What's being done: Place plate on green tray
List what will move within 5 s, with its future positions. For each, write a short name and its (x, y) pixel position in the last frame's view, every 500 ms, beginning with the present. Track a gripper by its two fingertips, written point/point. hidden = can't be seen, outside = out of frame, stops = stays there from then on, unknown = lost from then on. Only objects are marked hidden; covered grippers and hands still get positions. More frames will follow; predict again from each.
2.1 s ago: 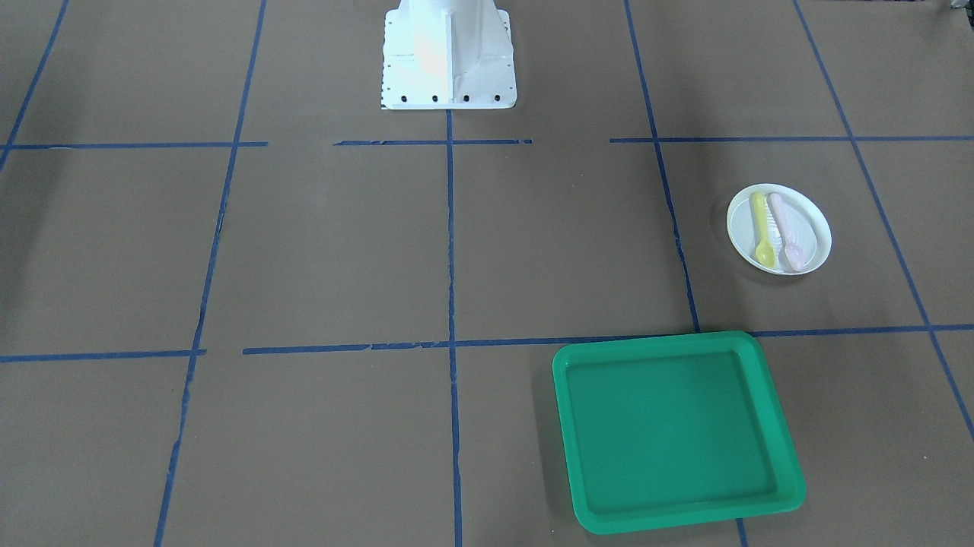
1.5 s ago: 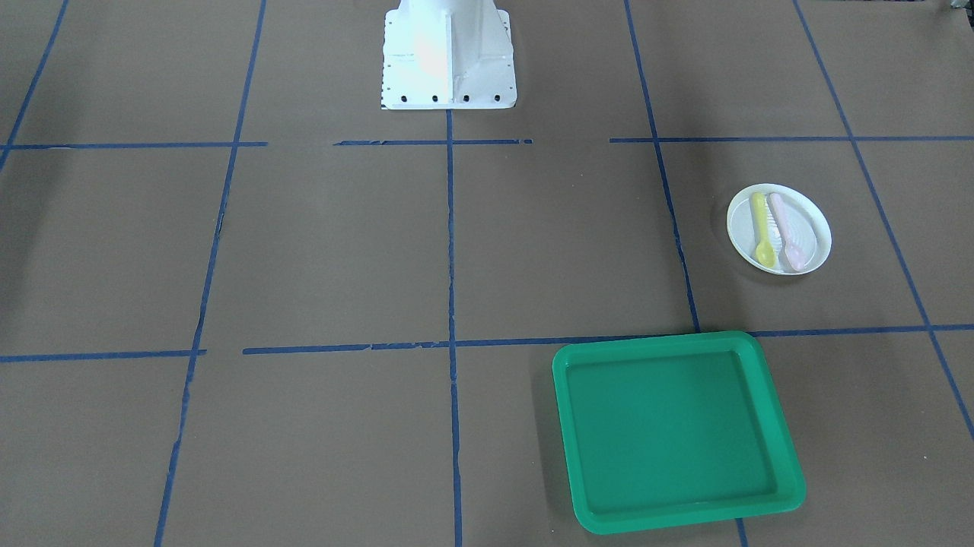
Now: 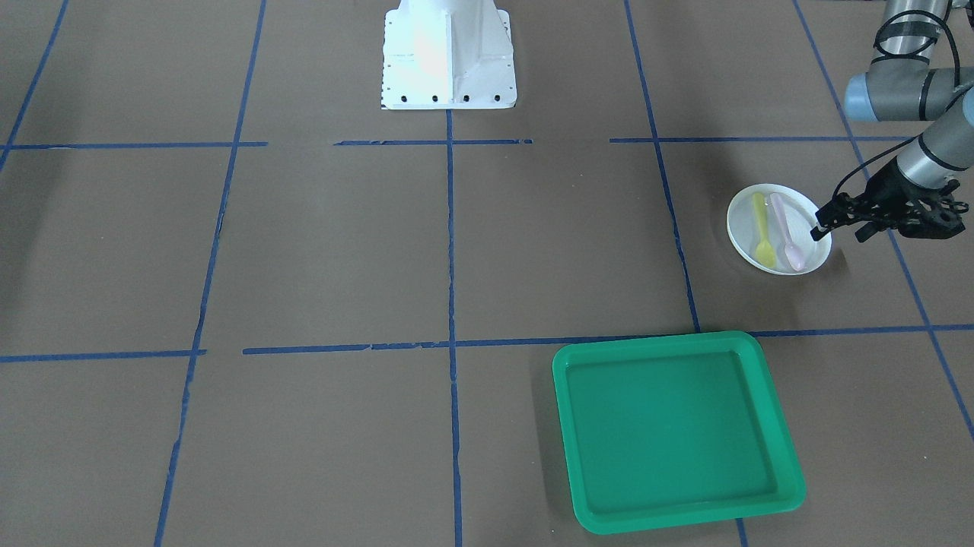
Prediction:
white plate with yellow and pink spoons: (779, 229) (777, 229) (776, 229) (775, 220) (784, 199) (804, 177) (778, 257) (749, 321) (721, 369) (693, 418) (682, 426)
robot's left gripper: (856, 239)/(813, 237) (840, 238)/(800, 236) (826, 239)/(806, 238) (819, 233)/(817, 233) (834, 203)/(833, 203) (850, 192)/(849, 191) (838, 257)/(837, 257) (794, 340)/(793, 340) (759, 375)/(758, 375) (738, 397)/(738, 398) (718, 401)/(717, 401)

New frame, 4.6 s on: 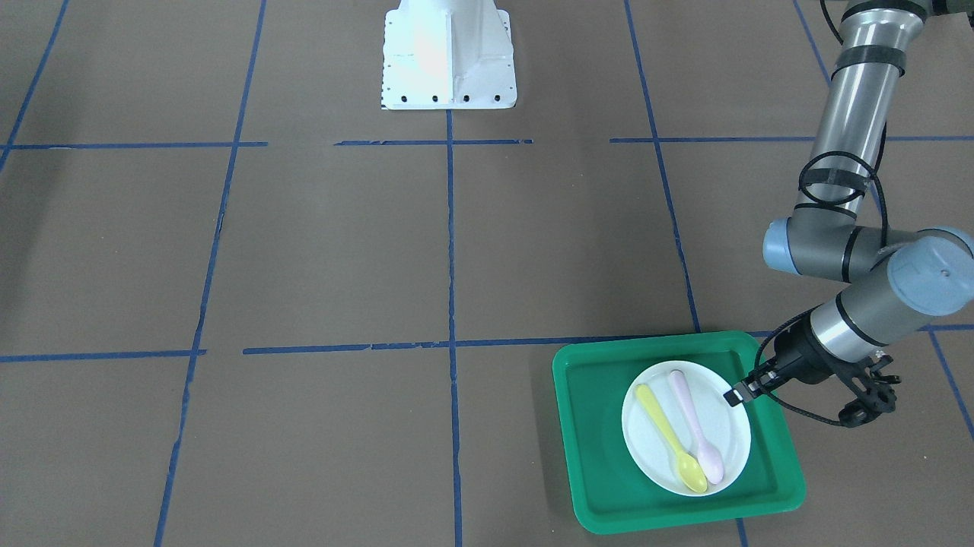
robot's left gripper: (731, 400)/(730, 400) (717, 399)/(716, 400) (720, 392)/(718, 393) (741, 379)/(716, 390) (770, 361)/(732, 365) (837, 343)/(781, 334) (920, 327)/(847, 306) outside/(909, 279) outside outside outside

